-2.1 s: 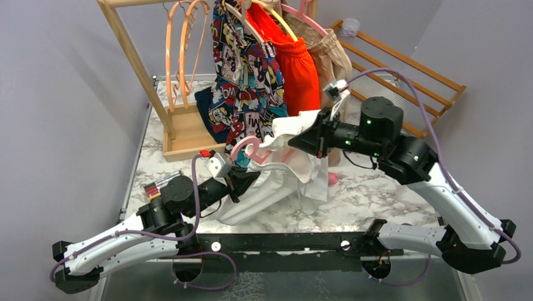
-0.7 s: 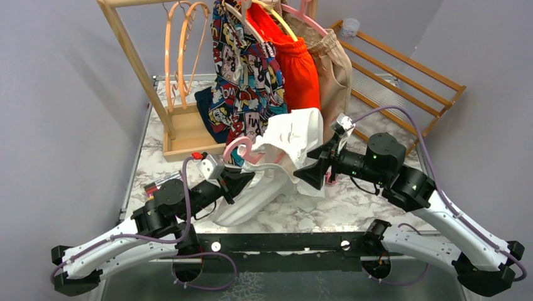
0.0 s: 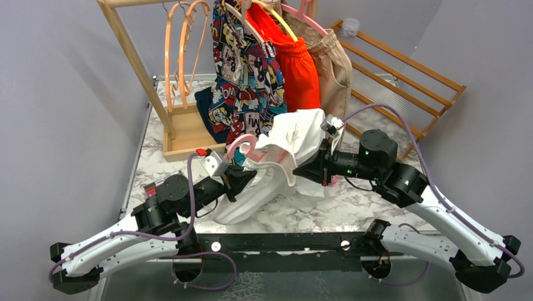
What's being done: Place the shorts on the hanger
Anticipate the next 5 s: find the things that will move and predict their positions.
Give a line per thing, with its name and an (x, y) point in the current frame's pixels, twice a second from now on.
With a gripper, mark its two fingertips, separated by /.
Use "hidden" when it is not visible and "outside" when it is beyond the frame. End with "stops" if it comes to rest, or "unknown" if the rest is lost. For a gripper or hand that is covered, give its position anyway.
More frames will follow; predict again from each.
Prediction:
white shorts: (276, 170) (274, 171) (270, 170) (265, 177) (264, 184) (267, 187) (273, 188) (271, 195) stops
pink plastic hanger: (265, 162) (265, 162) (261, 161) (255, 169) (253, 177) (258, 180) (269, 179) (276, 183) (278, 183) stops
robot's left gripper: (256, 169)/(256, 169) (255, 169)/(256, 170) (252, 169)/(252, 170) (242, 181)/(242, 181) (243, 187)/(244, 188) (251, 184)/(251, 185) (258, 182)/(259, 183) (263, 190)/(264, 190) stops
robot's right gripper: (293, 171)/(293, 171) (282, 191)/(282, 191) (276, 205)/(276, 181) (307, 152)/(323, 135) (315, 151)/(321, 147) (327, 160)/(327, 160) (331, 171)/(344, 163) (307, 181)/(315, 163) (295, 190)/(301, 169) (294, 193)/(300, 172) (300, 172)/(302, 168)

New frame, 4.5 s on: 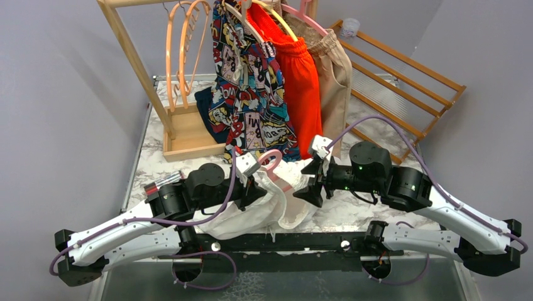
white shorts: (269, 199) (271, 199) (274, 200) (275, 200) (276, 200) (278, 202) (281, 208) (284, 212) (285, 212) (285, 211) (287, 206)
pink plastic hanger: (278, 182) (281, 182) (283, 182) (286, 182) (283, 181) (281, 185) (286, 192) (289, 196) (291, 195) (292, 191) (296, 187)
robot's left gripper: (266, 190)/(266, 191) (266, 191)/(266, 191) (265, 194)/(265, 195) (272, 196)/(273, 197) (272, 194)/(273, 195) (270, 194)/(271, 195) (276, 205)/(276, 206) (278, 206)/(278, 207) (275, 204)/(276, 208) (263, 192)/(265, 199) (256, 185)/(256, 185)
robot's right gripper: (294, 193)/(300, 172) (300, 172)/(302, 168) (309, 149)/(309, 149) (291, 151)/(291, 151) (281, 168)/(289, 158) (293, 172)/(303, 152) (286, 190)/(286, 166) (279, 191)/(278, 179) (276, 185)/(276, 185) (285, 177)/(285, 176) (292, 171)/(293, 170)

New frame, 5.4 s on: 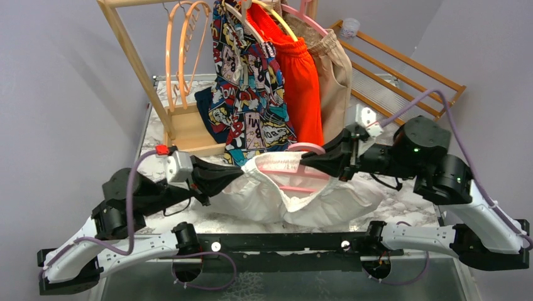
pink plastic hanger: (299, 175) (303, 174) (305, 175) (308, 176) (311, 178) (307, 179) (309, 180) (306, 179) (306, 180) (306, 179) (305, 175)
robot's left gripper: (243, 170)/(243, 170) (227, 156)/(238, 176) (212, 156)/(226, 173) (223, 163)/(233, 174) (228, 167)/(228, 167) (215, 150)/(215, 150) (206, 135)/(228, 157) (246, 133)/(260, 165) (268, 145)/(279, 171) (271, 147)/(280, 170) (274, 159)/(274, 159)
robot's right gripper: (301, 157)/(302, 156) (308, 158)/(309, 157) (312, 159)/(312, 158) (315, 159)/(315, 158) (319, 159)/(319, 159) (312, 165)/(312, 164) (319, 162)/(319, 161) (309, 162)/(309, 162) (310, 165)/(311, 164) (310, 163)/(310, 162) (309, 158)/(309, 158)

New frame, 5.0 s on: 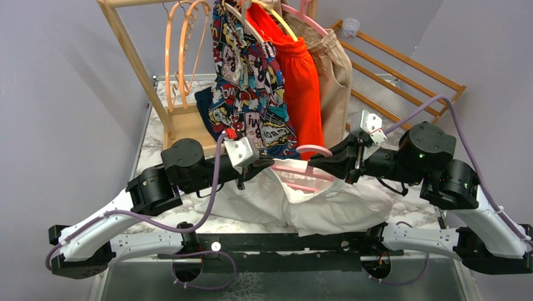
white shorts: (292, 196) (291, 190) (301, 182) (298, 188) (297, 196) (297, 200) (296, 200) (293, 199) (278, 187) stops
pink plastic hanger: (305, 175) (303, 164) (310, 160) (312, 169) (309, 179) (305, 184) (301, 183) (294, 180) (275, 170) (271, 170) (268, 170)
robot's left gripper: (274, 159)/(274, 159) (266, 161)/(266, 161) (266, 156)/(275, 187) (216, 123)/(233, 165) (287, 150)/(291, 186) (294, 163)/(295, 191) (297, 176)/(297, 189) (293, 181)/(293, 182) (270, 171)/(270, 172) (267, 170)/(267, 171) (265, 172)/(265, 173)
robot's right gripper: (309, 159)/(309, 158) (311, 146)/(311, 145) (318, 143)/(318, 142) (323, 150)/(323, 149) (311, 166)/(311, 165) (307, 170)/(307, 169) (303, 171)/(303, 170) (299, 178)/(300, 162) (318, 164)/(325, 142) (318, 153)/(325, 139) (327, 143)/(327, 143)

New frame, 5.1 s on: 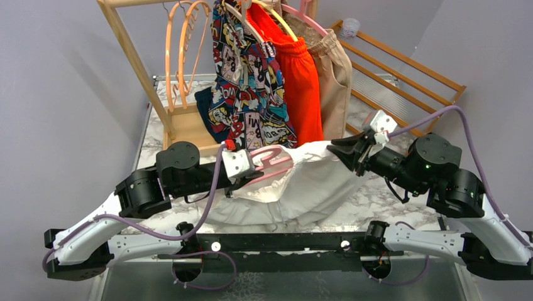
white shorts: (277, 185) (278, 183) (279, 183) (279, 183) (278, 188) (277, 192) (277, 197) (281, 201) (282, 202) (286, 199) (289, 192)
pink plastic hanger: (267, 170) (265, 166) (266, 165) (267, 165) (269, 171) (271, 176) (274, 181) (280, 185) (281, 186) (288, 179) (299, 169)
robot's left gripper: (263, 170)/(263, 171) (259, 168)/(259, 168) (259, 168)/(260, 169) (259, 168)/(260, 169) (261, 174)/(262, 175) (264, 178)/(265, 179) (271, 190)/(271, 191) (279, 189)/(279, 190) (280, 189)/(280, 190) (278, 175)/(279, 200) (158, 117)/(172, 182)
robot's right gripper: (327, 145)/(331, 140) (316, 154)/(328, 136) (306, 149)/(316, 135) (311, 139)/(311, 139) (319, 133)/(319, 133) (314, 141)/(322, 133) (301, 175)/(305, 151) (286, 191)/(284, 171) (281, 188)/(280, 174) (280, 179)/(280, 179) (318, 141)/(318, 140)

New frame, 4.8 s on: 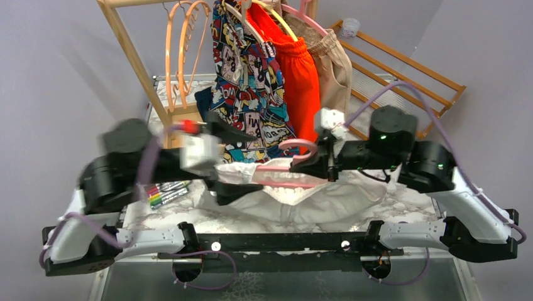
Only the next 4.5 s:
pink plastic hanger: (296, 171) (303, 165) (298, 165) (292, 165) (296, 167) (299, 168) (304, 167) (306, 168) (302, 174) (302, 175)
robot's left gripper: (258, 141)/(263, 185) (150, 119)/(165, 184) (199, 120)/(214, 174) (233, 124)/(247, 169) (268, 145)/(275, 172) (263, 156)/(264, 162) (249, 157)/(249, 157) (240, 141)/(252, 171) (277, 153)/(280, 185) (291, 168)/(291, 183)
robot's right gripper: (290, 167)/(290, 166) (294, 158)/(295, 158) (315, 136)/(315, 135) (285, 161)/(285, 160) (293, 163)/(293, 162) (292, 164)/(292, 163) (296, 163)/(296, 163) (299, 164)/(300, 163) (295, 170)/(295, 169) (294, 171)/(294, 170)

